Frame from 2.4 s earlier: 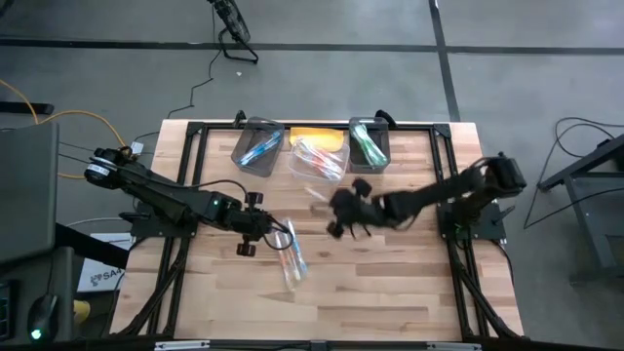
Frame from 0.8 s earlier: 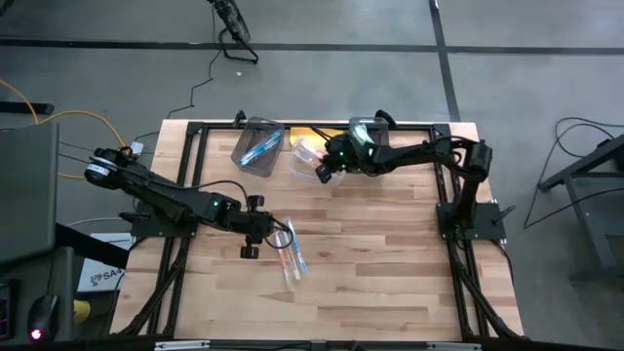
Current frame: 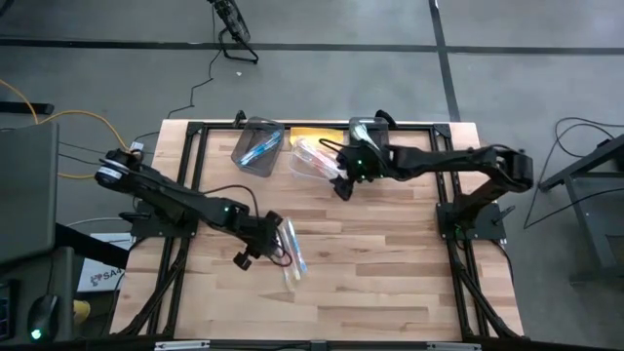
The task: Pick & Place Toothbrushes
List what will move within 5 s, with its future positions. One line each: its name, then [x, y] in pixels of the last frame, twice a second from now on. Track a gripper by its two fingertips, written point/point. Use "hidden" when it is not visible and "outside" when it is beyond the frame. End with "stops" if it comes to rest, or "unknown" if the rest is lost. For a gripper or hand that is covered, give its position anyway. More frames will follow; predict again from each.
wrapped orange toothbrush: [285, 262] [284, 262] [283, 263] [277, 265] [279, 262] [295, 253] [301, 249] [301, 248] [301, 249] [309, 209] [316, 170]
robot's left gripper: [276, 247]/[271, 253] [281, 247]/[273, 257] [278, 248]/[271, 256] [267, 258]/[266, 259] [260, 260]/[259, 261] [275, 244]/[274, 245] [278, 239]/[278, 239] [282, 236]/[281, 236] [281, 235]/[281, 236] [269, 221]/[266, 230] [266, 217]/[264, 226]
robot's right gripper: [330, 180]/[337, 168] [328, 193]/[335, 180] [327, 198]/[334, 184] [327, 212]/[332, 197] [326, 240]/[330, 223] [327, 263]/[329, 245] [313, 262]/[314, 245] [308, 255]/[310, 240] [309, 248]/[309, 247] [312, 244]/[312, 243] [327, 187]/[328, 186]

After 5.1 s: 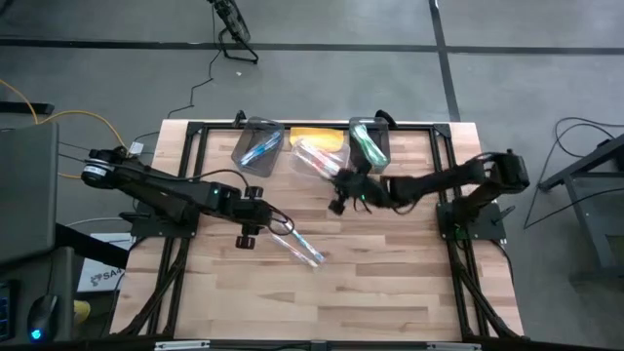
wrapped blue toothbrush: [303, 242] [303, 242] [303, 242] [303, 242] [303, 242] [303, 242] [303, 241] [303, 238] [302, 236] [291, 204] [272, 152]
robot's left gripper: [265, 218]/[264, 227] [266, 220]/[265, 229] [267, 220]/[266, 229] [267, 220]/[266, 229] [280, 225]/[277, 233] [291, 223]/[286, 235] [294, 226]/[289, 237] [293, 224]/[288, 235] [290, 229]/[290, 230] [275, 218]/[275, 218] [258, 162]/[258, 163]
robot's right gripper: [328, 179]/[329, 178] [329, 165]/[330, 164] [327, 169]/[331, 165] [330, 170]/[340, 160] [339, 196]/[347, 184] [339, 216]/[346, 204] [338, 224]/[346, 211] stops

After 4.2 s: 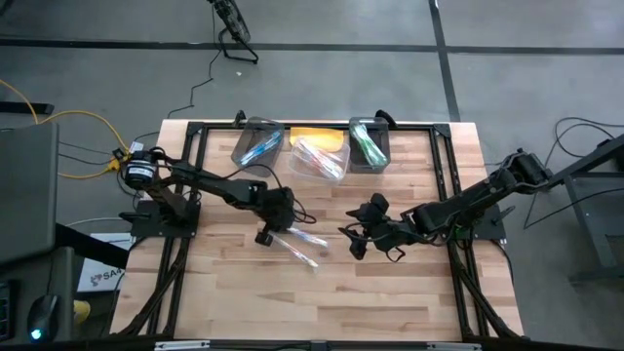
wrapped blue toothbrush: [302, 235] [283, 183] [268, 144] [263, 141] [262, 147] stops
robot's left gripper: [287, 229]/[287, 230] [268, 198]/[268, 199] [251, 152]/[252, 153] [247, 150]/[247, 151] [247, 150]/[251, 155] [255, 164]/[258, 173] [275, 210]/[271, 220] [280, 233]/[271, 247] [280, 235]/[274, 244] [276, 241]/[275, 242] [282, 238]/[282, 239]
robot's right gripper: [339, 228]/[346, 214] [339, 228]/[346, 214] [338, 228]/[346, 214] [338, 228]/[346, 214] [338, 228]/[346, 214] [338, 228]/[346, 214] [338, 228]/[346, 214] [338, 228]/[346, 214] [338, 228]/[346, 214] [339, 233]/[346, 219] [342, 255]/[347, 239]

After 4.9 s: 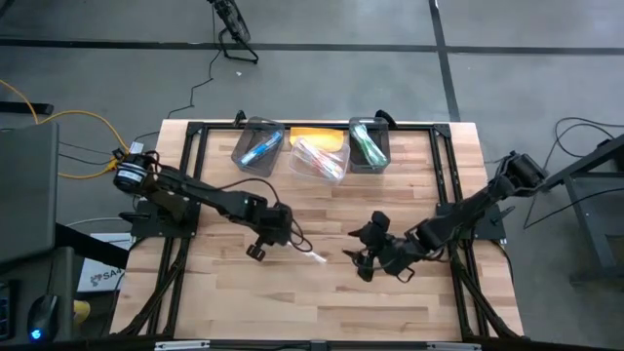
wrapped red and white toothbrush: [301, 249] [303, 244] [306, 240] [306, 239] [307, 239] [308, 235] [315, 215] [320, 167] [319, 157] stops
robot's left gripper: [280, 240]/[280, 241] [288, 234]/[288, 234] [288, 234]/[288, 234] [288, 234]/[288, 234] [289, 234]/[288, 235] [288, 225]/[283, 236] [272, 214]/[269, 226] stops
robot's right gripper: [343, 250]/[348, 234] [334, 266]/[337, 249] [323, 255]/[328, 239] [321, 252]/[323, 241] [323, 249]/[323, 249] [323, 249]/[323, 249] [330, 230]/[330, 230] [335, 180]/[335, 179] [330, 165]/[330, 165] [332, 162]/[332, 162] [331, 160]/[335, 156]

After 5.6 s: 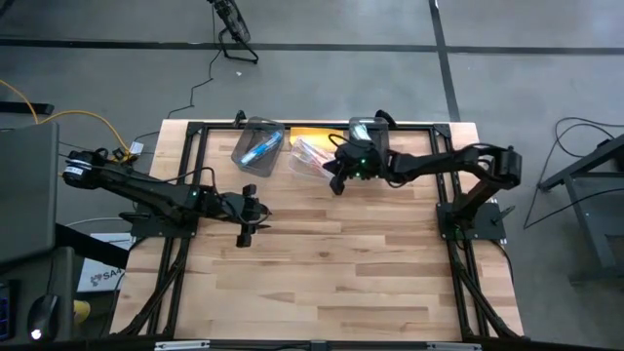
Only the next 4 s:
robot's left gripper: [272, 215]/[271, 226] [272, 215]/[271, 226] [271, 215]/[271, 226] [271, 211]/[271, 222] [263, 197]/[265, 208] [253, 192]/[255, 202] [245, 183]/[249, 193] [239, 180]/[244, 190] [241, 189]/[243, 199]
robot's right gripper: [322, 167]/[323, 166] [325, 169]/[325, 169] [324, 167]/[324, 167] [324, 166]/[324, 166] [338, 191]/[338, 191] [349, 222]/[349, 222] [375, 211]/[375, 211] [387, 204]/[387, 204] [390, 203]/[390, 203]

